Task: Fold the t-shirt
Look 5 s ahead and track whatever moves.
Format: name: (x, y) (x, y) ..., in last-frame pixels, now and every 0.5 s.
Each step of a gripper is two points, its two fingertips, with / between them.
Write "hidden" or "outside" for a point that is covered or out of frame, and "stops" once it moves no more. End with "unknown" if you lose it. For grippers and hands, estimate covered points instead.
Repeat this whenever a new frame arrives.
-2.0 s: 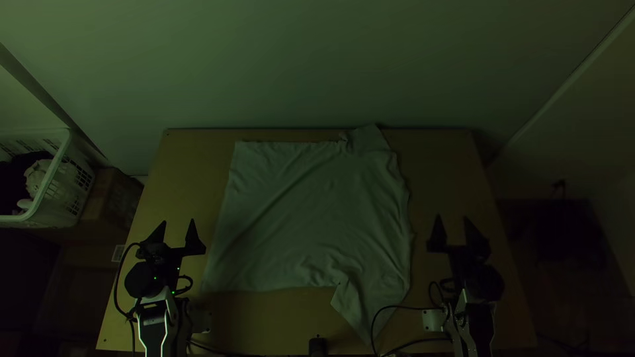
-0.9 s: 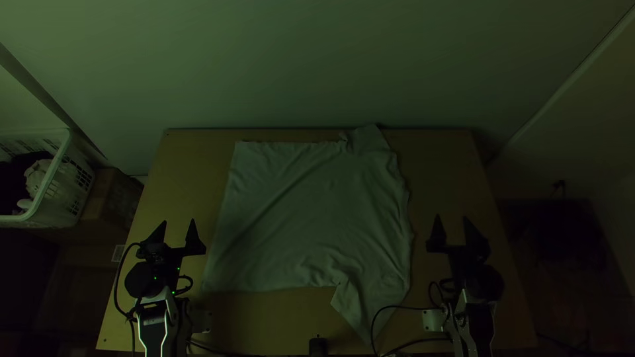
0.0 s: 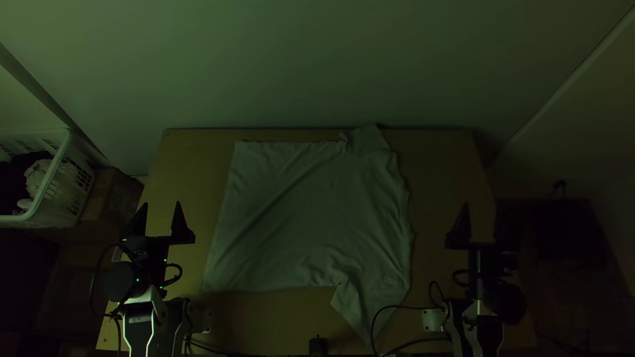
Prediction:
robot's left gripper: (147, 201)/(183, 200) (138, 166)/(175, 166) (154, 130)/(191, 133) (181, 118)/(212, 119) (202, 123)/(229, 124) (217, 132)/(240, 132) (220, 137)/(243, 136) (222, 142)/(244, 143) (227, 142)/(249, 144) stops
robot's right gripper: (464, 201)/(499, 204) (484, 170)/(523, 172) (469, 128)/(508, 130) (428, 109)/(462, 108) (405, 110)/(433, 113) (400, 116)/(422, 124) (395, 121)/(416, 129) (392, 122)/(413, 131) (388, 130)/(408, 138) (385, 136)/(405, 146) (380, 142)/(399, 150)

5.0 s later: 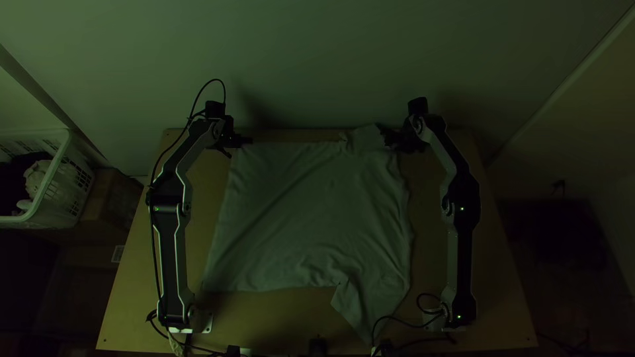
light grey t-shirt: (316, 221) (316, 221) (316, 221) (316, 221) (316, 222) (316, 226) (316, 233) (316, 236) stops
robot's left gripper: (227, 143)/(249, 144) (237, 143)/(240, 143) (237, 137)/(237, 137) (229, 137)/(229, 137) (225, 135)/(225, 135) (224, 150)/(224, 150) (222, 165)/(222, 165) (218, 183)/(222, 183) (206, 192)/(231, 192) (204, 186)/(228, 186) (193, 191)/(220, 190)
robot's right gripper: (380, 142)/(399, 150) (373, 141)/(393, 149) (375, 141)/(395, 148) (382, 138)/(402, 146) (386, 137)/(408, 145) (388, 151)/(411, 158) (390, 166)/(413, 172) (387, 186)/(411, 191) (385, 204)/(409, 208) (393, 195)/(418, 199) (401, 215)/(429, 218)

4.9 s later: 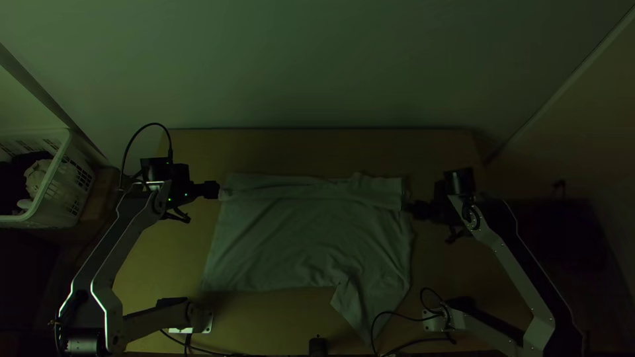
robot's left gripper: (195, 187)/(221, 186) (183, 212)/(211, 213) (182, 241)/(210, 242) (181, 266)/(209, 271) (182, 280)/(206, 292) (192, 278)/(213, 294) (200, 270)/(220, 286) (201, 267)/(221, 283) (200, 267)/(221, 282) (194, 264)/(215, 277) (191, 254)/(213, 268)
robot's right gripper: (401, 208)/(428, 212) (408, 246)/(437, 248) (402, 273)/(430, 274) (397, 291)/(425, 286) (395, 295)/(423, 291) (394, 296)/(423, 294) (387, 303)/(415, 299) (381, 308)/(409, 302) (379, 305)/(406, 299) (388, 290)/(416, 286) (391, 277)/(420, 273)

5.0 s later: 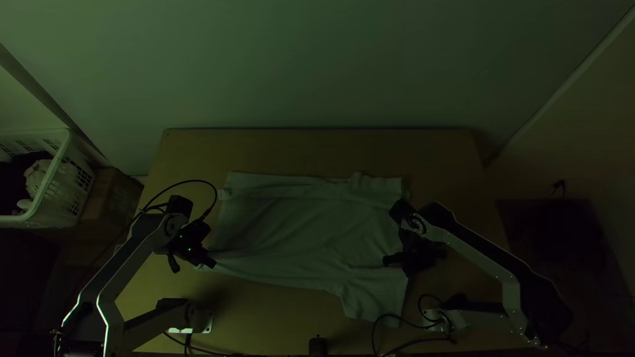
light grey t-shirt: (316, 235) (317, 223) (317, 210) (316, 205) (315, 201) (316, 200) (316, 200) (316, 200) (316, 200) (307, 199) (285, 197)
robot's left gripper: (191, 254)/(213, 268) (191, 230)/(214, 243) (197, 205)/(219, 216) (201, 182)/(223, 191) (206, 174)/(227, 183) (210, 172)/(231, 177) (202, 174)/(218, 171) (208, 192)/(223, 188) (224, 192)/(239, 190) (248, 191)/(264, 191) (229, 191)/(247, 188)
robot's right gripper: (391, 277)/(420, 273) (391, 251)/(420, 249) (391, 223)/(420, 223) (390, 200)/(417, 201) (389, 184)/(414, 185) (396, 175)/(422, 176) (407, 146)/(434, 153) (419, 121)/(446, 132) (421, 118)/(448, 131) (423, 118)/(451, 130) (421, 126)/(449, 138)

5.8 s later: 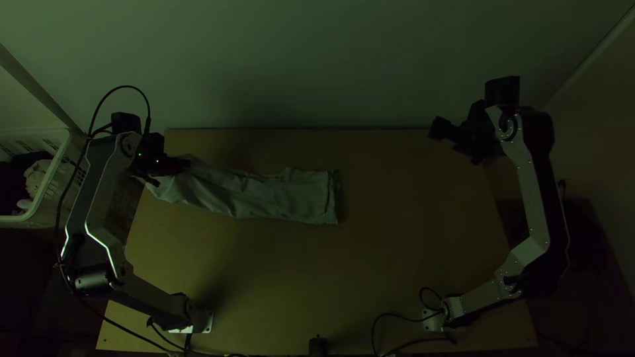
light grey t-shirt: (249, 192) (272, 191) (287, 194) (295, 197) (300, 198) stops
robot's left gripper: (167, 172)/(195, 170) (220, 158)/(248, 166) (261, 164)/(287, 173) (295, 171)/(319, 182) (319, 176)/(342, 186) (287, 134)/(313, 140) (201, 110)/(232, 112) (110, 137)/(156, 137) (121, 204)/(164, 200) (151, 215)/(186, 211) (153, 221)/(185, 215)
robot's right gripper: (425, 134)/(452, 146) (435, 137)/(462, 151) (437, 142)/(463, 157) (437, 145)/(463, 161) (434, 149)/(459, 165) (437, 128)/(463, 139) (478, 96)/(517, 98) (504, 129)/(552, 130) (470, 174)/(510, 173) (442, 209)/(474, 210) (441, 213)/(470, 217)

